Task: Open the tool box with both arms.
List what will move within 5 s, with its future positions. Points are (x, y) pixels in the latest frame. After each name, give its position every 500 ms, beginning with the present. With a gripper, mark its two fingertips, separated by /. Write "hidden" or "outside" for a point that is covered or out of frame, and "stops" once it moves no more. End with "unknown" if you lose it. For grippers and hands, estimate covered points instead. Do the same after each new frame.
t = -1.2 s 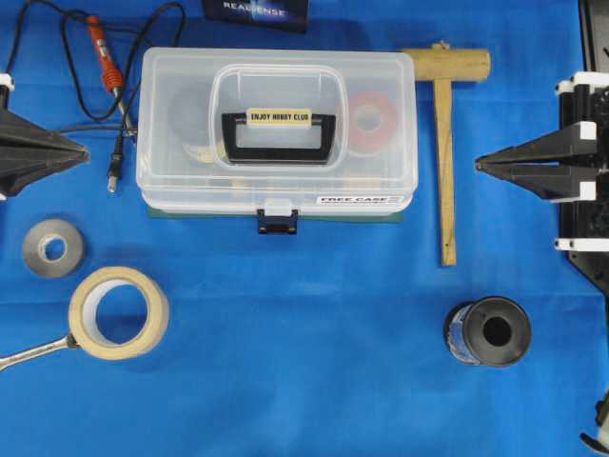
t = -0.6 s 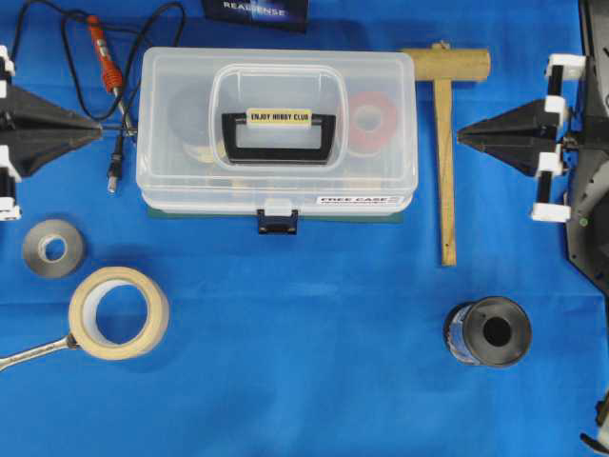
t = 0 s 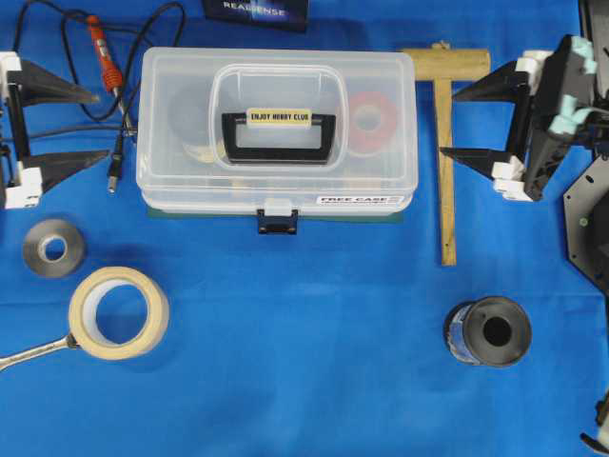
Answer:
clear plastic tool box: (277, 132) (278, 132) (279, 132) (279, 129) (279, 126) (279, 119) (279, 114) (279, 110) stops
robot's left gripper: (95, 92)/(109, 160) (116, 97)/(131, 162) (136, 99)/(151, 162) (137, 97)/(152, 161) (130, 82)/(147, 148) (114, 37)/(139, 102) (108, 14)/(138, 78) outside/(132, 41) outside/(133, 11) outside outside
robot's right gripper: (443, 154)/(461, 93) (425, 158)/(443, 100) (416, 152)/(434, 93) (414, 154)/(431, 94) (414, 146)/(432, 84) (421, 120)/(443, 56) (423, 91)/(451, 29) (425, 55)/outside (424, 28)/outside (426, 6)/outside outside

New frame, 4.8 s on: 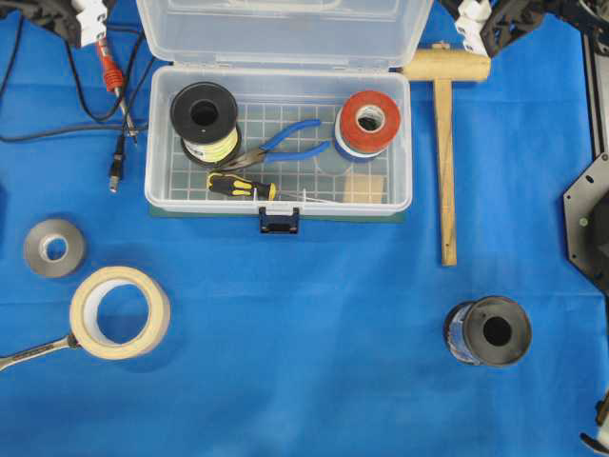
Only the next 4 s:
robot's left gripper: outside outside outside outside/(136, 36) (130, 95)/(141, 166) (112, 123)/(115, 195) (78, 130)/(81, 201) stops
robot's right gripper: outside outside outside (446, 41)/outside (418, 187)/(425, 119) (442, 211)/(445, 142) (477, 222)/(480, 159) (476, 226)/(480, 164) (476, 226)/(480, 164)

